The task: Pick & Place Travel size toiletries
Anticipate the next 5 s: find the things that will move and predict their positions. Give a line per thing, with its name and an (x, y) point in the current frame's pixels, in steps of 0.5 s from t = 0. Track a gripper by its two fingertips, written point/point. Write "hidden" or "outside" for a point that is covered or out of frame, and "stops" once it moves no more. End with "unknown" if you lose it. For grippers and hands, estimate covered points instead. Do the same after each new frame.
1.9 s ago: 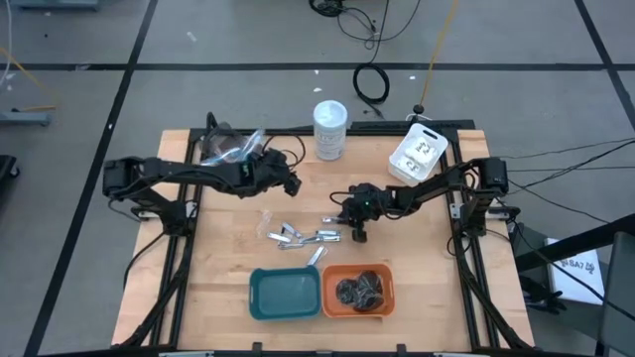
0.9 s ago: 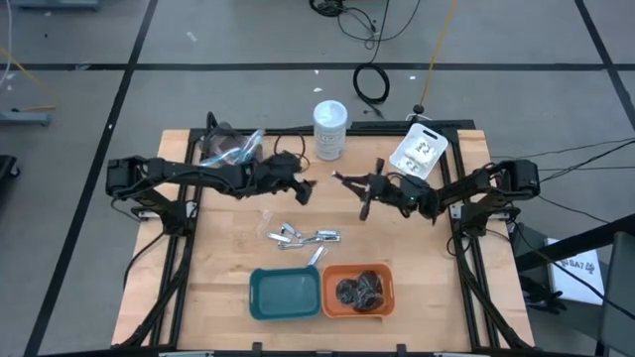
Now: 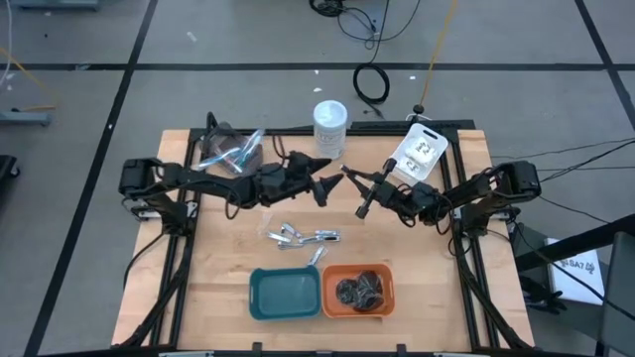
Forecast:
silver metal clip: (344, 169) (343, 171) (330, 183) (317, 195) hidden hidden (276, 289) stops
robot's left gripper: (332, 160)/(343, 174) (347, 160)/(357, 175) (350, 166)/(352, 167) (334, 158)/(336, 160) (302, 238)/(302, 240) (289, 285)/(289, 288) (289, 280)/(288, 289) (299, 232)/(297, 243) (292, 190)/(293, 199) stops
robot's right gripper: (348, 174)/(349, 171) (347, 175)/(348, 173) (347, 175)/(348, 173) (345, 179)/(352, 167) (358, 180)/(364, 166) (358, 182)/(364, 170) (356, 194)/(360, 180) (338, 223)/(339, 210) (339, 241)/(336, 229) (329, 245)/(327, 234) (328, 230)/(327, 224)

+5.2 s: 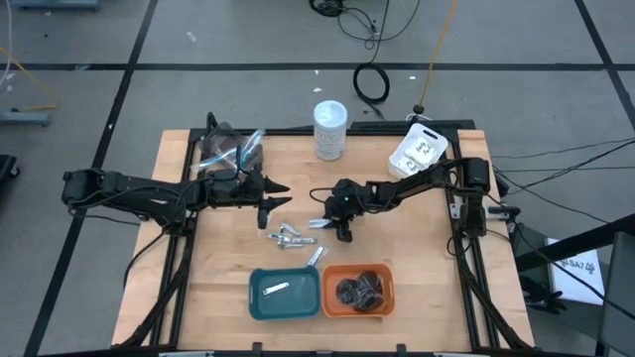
silver metal clip: (320, 221) (324, 218) (325, 215) (329, 214) (328, 211) (327, 206) (336, 198) (343, 194) (344, 195) stops
robot's left gripper: (291, 190)/(292, 198) (291, 189)/(292, 197) (291, 190)/(292, 198) (291, 190)/(292, 198) (291, 189)/(292, 197) (291, 189)/(293, 197) (306, 188)/(307, 197) (339, 187)/(341, 196) (348, 193)/(348, 203) (348, 188)/(349, 210) (347, 186)/(349, 210)
robot's right gripper: (328, 225)/(328, 219) (328, 230)/(326, 219) (327, 217)/(327, 205) (332, 217)/(332, 206) (334, 217)/(334, 210) (330, 207)/(330, 205) (336, 191)/(336, 188) (344, 197)/(344, 194) (347, 202)/(347, 199) stops

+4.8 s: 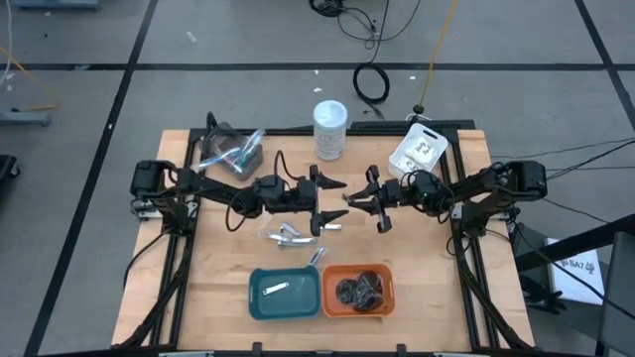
silver metal clip: (346, 197) (346, 197) (346, 197) (345, 197) (332, 189) hidden (291, 293) stops
robot's left gripper: (347, 185)/(349, 210) (350, 188)/(351, 210) (351, 189)/(352, 206) (351, 195)/(352, 197) (340, 189)/(340, 191) (297, 267)/(297, 269) (290, 283)/(291, 290) (297, 267)/(296, 279) (296, 223)/(295, 236) (282, 190)/(284, 201) (281, 186)/(283, 197)
robot's right gripper: (348, 201)/(347, 198) (348, 201)/(347, 198) (348, 201)/(347, 198) (348, 201)/(347, 198) (347, 205)/(344, 190) (354, 200)/(353, 184) (354, 201)/(353, 185) (353, 206)/(352, 189) (344, 228)/(346, 212) (331, 235)/(331, 220) (340, 230)/(340, 218)

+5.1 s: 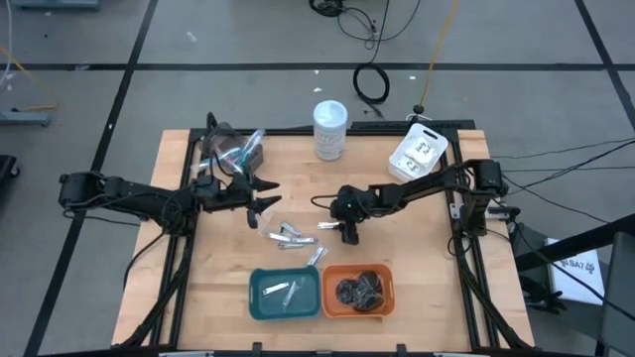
silver metal clip: (329, 226) (330, 224) (328, 217) (325, 206) (324, 204) (325, 203) (324, 203) (322, 202) (320, 201) hidden hidden
robot's left gripper: (281, 186)/(283, 197) (281, 185)/(283, 196) (281, 190)/(283, 200) (301, 198)/(303, 210) (330, 195)/(332, 208) (332, 196)/(334, 209) (334, 204)/(334, 209) (334, 204)/(334, 208) (328, 204)/(328, 204) (301, 259)/(301, 259) (289, 291)/(289, 291)
robot's right gripper: (341, 229)/(341, 219) (339, 229)/(339, 226) (322, 210)/(322, 207) (328, 207)/(328, 204) (329, 209)/(329, 206) (330, 208)/(329, 205) (330, 209)/(329, 206) (330, 209)/(329, 206) (332, 214)/(328, 201) (345, 205)/(343, 191) (349, 199)/(348, 185)

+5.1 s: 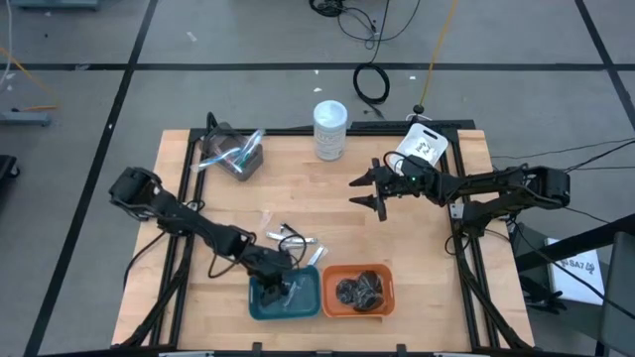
silver metal clip: (316, 256) (316, 256) (316, 256) (316, 256) (316, 256) (316, 256) (316, 256) (317, 243) (319, 222) (325, 221) (333, 228)
robot's left gripper: (287, 294)/(287, 294) (288, 291)/(289, 295) (290, 297)/(290, 301) (294, 256)/(290, 264) (294, 197)/(295, 206) (293, 182)/(294, 190) stops
robot's right gripper: (349, 198)/(348, 185) (349, 199)/(348, 185) (349, 199)/(348, 185) (337, 218)/(336, 204) (322, 248)/(317, 234) (324, 259)/(317, 247) (324, 257)/(320, 250) (322, 247)/(318, 238) (326, 223)/(325, 214) (336, 225)/(335, 216) (345, 231)/(344, 222)

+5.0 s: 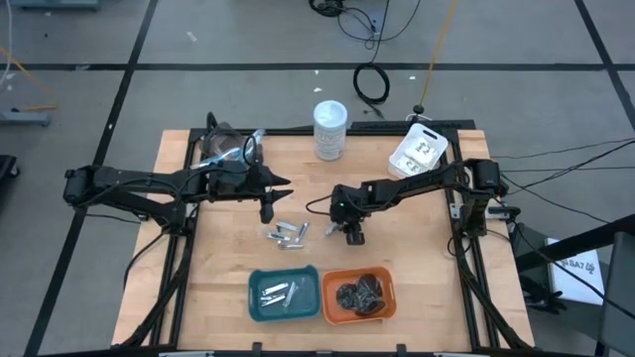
silver metal clip: (333, 228) (341, 229) (344, 229) (343, 221) (343, 208) (343, 195) (347, 190) (347, 193) (346, 193) (345, 194) (340, 196)
robot's left gripper: (291, 182)/(293, 190) (291, 182)/(293, 190) (292, 182)/(293, 190) (292, 181)/(294, 189) (293, 183)/(295, 191) (317, 190)/(319, 198) (337, 197)/(338, 206) (352, 195)/(353, 205) (351, 191)/(354, 208) (352, 199)/(353, 200) (345, 198)/(345, 200)
robot's right gripper: (345, 231)/(344, 222) (339, 233)/(335, 217) (350, 232)/(348, 220) (342, 225)/(342, 223) (325, 214)/(325, 212) (335, 199)/(335, 196) (346, 196)/(345, 193) (345, 197)/(345, 194) (345, 197)/(344, 194) (345, 198)/(344, 195) (349, 203)/(345, 189)

